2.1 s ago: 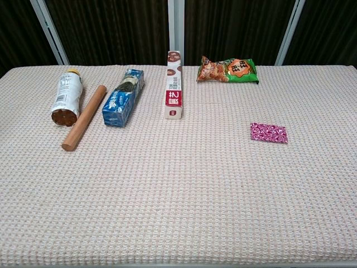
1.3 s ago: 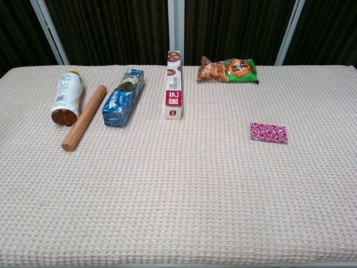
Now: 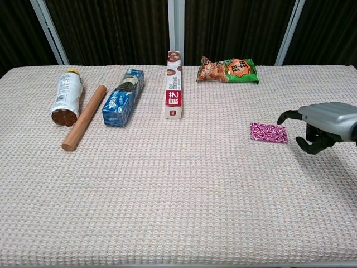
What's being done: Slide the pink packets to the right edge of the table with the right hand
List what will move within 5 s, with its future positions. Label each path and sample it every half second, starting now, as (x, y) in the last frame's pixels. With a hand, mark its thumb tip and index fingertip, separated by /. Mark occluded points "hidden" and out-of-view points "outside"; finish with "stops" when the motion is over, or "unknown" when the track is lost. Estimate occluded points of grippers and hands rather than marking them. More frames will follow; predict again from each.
pink patterned packet: (269, 133) (269, 133) (270, 133) (280, 135) (296, 138) (311, 140) (323, 142) stops
pink patterned packet: (269, 133) (269, 133) (269, 133) (273, 135) (279, 135) (283, 136) (285, 136) (286, 137) (286, 137) (285, 138) (285, 144)
right robot hand: (297, 138)/(278, 123) (280, 141)/(263, 127) (280, 143)/(263, 130) (290, 146)/(272, 133) (307, 148)/(288, 134) (322, 151)/(302, 137) (336, 152)/(314, 140) (336, 150)/(315, 139) (327, 145)/(307, 135) (315, 141)/(297, 132) (309, 150)/(290, 141)

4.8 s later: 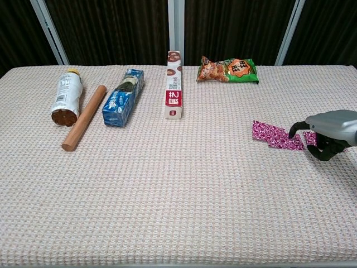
pink patterned packet: (285, 141) (284, 151) (284, 157) stops
pink patterned packet: (269, 132) (270, 132) (270, 133) (269, 134) (269, 134) (269, 134) (269, 134) (269, 134) (270, 134) (271, 135) (277, 127)
right robot hand: (308, 146)/(290, 137) (309, 157)/(288, 147) (310, 158)/(288, 146) (304, 151)/(285, 132) (286, 144)/(276, 117) (278, 142)/(272, 117) (273, 145)/(271, 120) (268, 144)/(270, 123) (266, 145)/(270, 125) (268, 146)/(271, 126) (274, 138)/(276, 116)

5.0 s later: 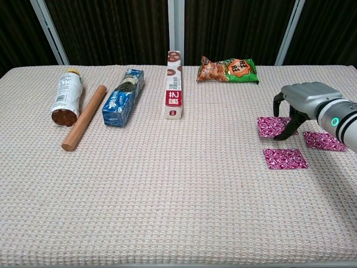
pink patterned packet: (277, 127) (317, 128) (330, 137) (328, 139) (326, 140) stops
right robot hand: (274, 138)/(276, 116) (314, 140)/(315, 118) (326, 150)/(327, 127) (325, 152)/(326, 129) (317, 146)/(322, 125) (300, 140)/(308, 119) (319, 160)/(295, 133) (300, 166)/(286, 138) (295, 170)/(284, 142) (289, 174)/(279, 146) (288, 174)/(282, 149)

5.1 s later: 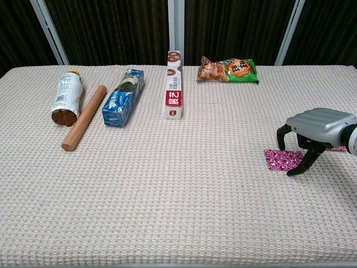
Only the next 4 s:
pink patterned packet: (286, 160) (287, 161) (288, 152) (323, 133) (336, 133) (331, 137) (328, 139) (328, 142) (329, 142)
right robot hand: (288, 174)/(282, 149) (294, 174)/(283, 149) (297, 164)/(286, 140) (330, 145)/(321, 122) (341, 145)/(336, 123) (335, 149)/(330, 127) (334, 151)/(328, 129) (331, 148)/(326, 125) (320, 130)/(322, 108)

